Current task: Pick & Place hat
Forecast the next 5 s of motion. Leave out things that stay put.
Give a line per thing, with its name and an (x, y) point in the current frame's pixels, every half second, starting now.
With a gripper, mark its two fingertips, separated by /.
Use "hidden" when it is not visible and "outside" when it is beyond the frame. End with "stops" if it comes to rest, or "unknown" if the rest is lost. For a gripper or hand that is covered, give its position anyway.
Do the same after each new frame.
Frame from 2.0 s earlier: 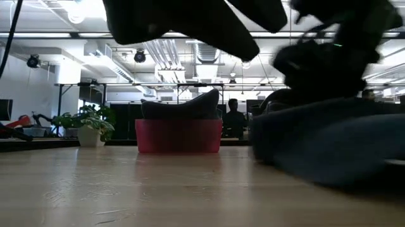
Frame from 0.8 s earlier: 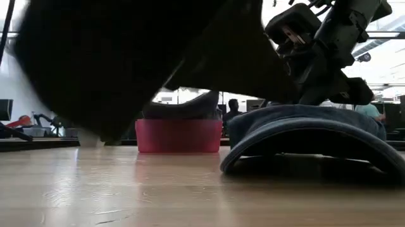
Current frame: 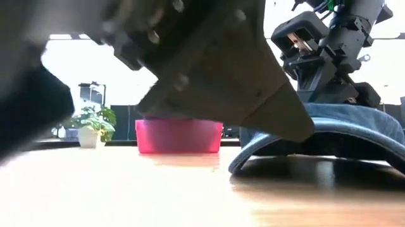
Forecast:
blue denim cap: (321, 139) (324, 136) (323, 118) (323, 102) (282, 58) (268, 2) (238, 11) (229, 19) (232, 15) (235, 15) (253, 24)
robot's left gripper: (295, 81)/(309, 92) (290, 96)/(301, 109) (297, 74)/(311, 82) (292, 54)/(294, 55) outside outside outside outside outside outside outside
robot's right gripper: (299, 117)/(306, 123) (303, 113)/(310, 119) (298, 91)/(304, 99) (299, 75)/(305, 85) outside (306, 29)/(309, 33) outside (191, 6)/(195, 12) outside (310, 19)/(314, 24) (352, 70)/(358, 77)

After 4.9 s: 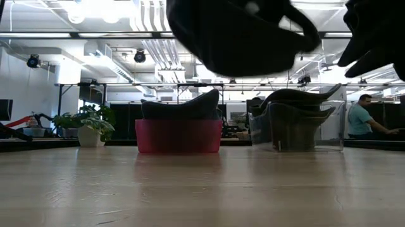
blue denim cap: (239, 22) (310, 32) (272, 22) (263, 44) (297, 47) (304, 49) (310, 50) (308, 49) (306, 47) (305, 44) (312, 36)
robot's left gripper: outside outside outside (159, 4)/(159, 4) (192, 4)/(192, 4) (202, 15)/(202, 15) (203, 9)/(203, 9) outside outside (199, 2)/(200, 2) outside
robot's right gripper: (340, 68)/(344, 75) outside outside (290, 34)/(295, 42) (269, 60)/(274, 67) (279, 75)/(285, 81) (359, 12)/(361, 20) (347, 47)/(350, 56) (276, 67)/(280, 74) (273, 62)/(277, 68) (353, 54)/(353, 59)

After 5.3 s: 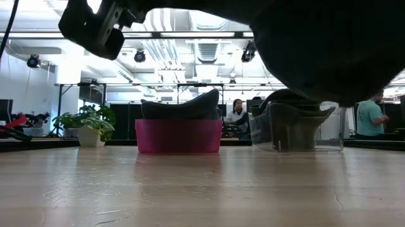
blue denim cap: (316, 32) (315, 28) (316, 26) (329, 22) (329, 6) (320, 0) (320, 9) (284, 4) (264, 0) (267, 0) (260, 2)
robot's right gripper: (327, 77)/(328, 81) (289, 75)/(291, 79) (353, 48)/(353, 54) (363, 79)/(361, 84) (336, 12)/(335, 19) (299, 42)/(301, 46) outside outside outside outside/(258, 2) (249, 5)/(249, 6)

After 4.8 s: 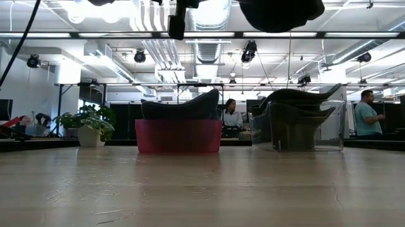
blue denim cap: (269, 0) (247, 4) (211, 46) (184, 86) (181, 104) (180, 112) stops
robot's left gripper: outside (213, 7)/outside outside outside outside outside outside outside outside stops
robot's right gripper: outside/(253, 4) (251, 8)/(251, 8) (218, 42)/(218, 42) (197, 71)/(197, 71) (202, 94)/(202, 94) (197, 94)/(202, 98) (212, 80)/(221, 88) (202, 82)/(209, 88) (203, 104)/(207, 108) (201, 103)/(206, 107) (211, 87)/(219, 94)

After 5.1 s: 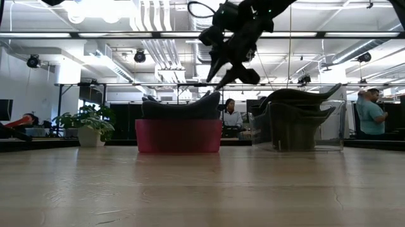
blue denim cap: (180, 113) (180, 113) (180, 113) (180, 113) (171, 112) (158, 112) (158, 112) (159, 112) (175, 113) (178, 113) (178, 113)
pink plastic bin: (178, 136) (178, 136) (179, 136) (179, 136) (171, 136) (158, 136) (158, 136) (158, 136) (171, 136) stops
robot's left gripper: outside outside outside outside outside outside (93, 29)/(96, 21) (89, 113)/(93, 113) (140, 132)/(144, 132) (133, 41)/(134, 33) (96, 72)/(99, 68)
robot's right gripper: (209, 83)/(217, 90) (198, 97)/(202, 100) (204, 104)/(208, 107) (190, 84)/(193, 87) (198, 131)/(201, 132) (183, 116)/(186, 117) (194, 59)/(196, 61) (223, 46)/(224, 49) (227, 25)/(228, 29) outside/(233, 1) (324, 43)/(327, 44)

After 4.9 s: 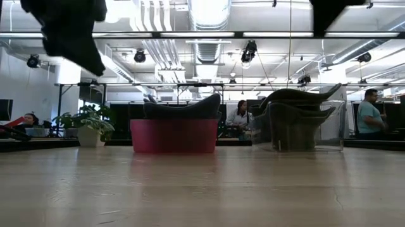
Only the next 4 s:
blue denim cap: (178, 113) (178, 113) (180, 113) (194, 114) (205, 114) (201, 114) stops
pink plastic bin: (174, 136) (174, 136) (176, 136) (190, 136) (201, 136) stops
clear plastic bin with green caps: (297, 125) (297, 125) (294, 125) (280, 125) stops
robot's left gripper: (102, 64)/(104, 60) (109, 98)/(114, 95) (125, 111)/(130, 108) (152, 127)/(157, 125) (152, 120)/(157, 118) (154, 88)/(158, 84) (153, 25)/(154, 16) (143, 12)/(144, 3) unknown
robot's right gripper: (311, 36)/(313, 37) (333, 91)/(337, 91) (327, 125)/(331, 126) (301, 130)/(305, 131) (292, 128)/(295, 129) (305, 98)/(307, 99) (310, 41)/(311, 44) (336, 5)/(334, 10) unknown

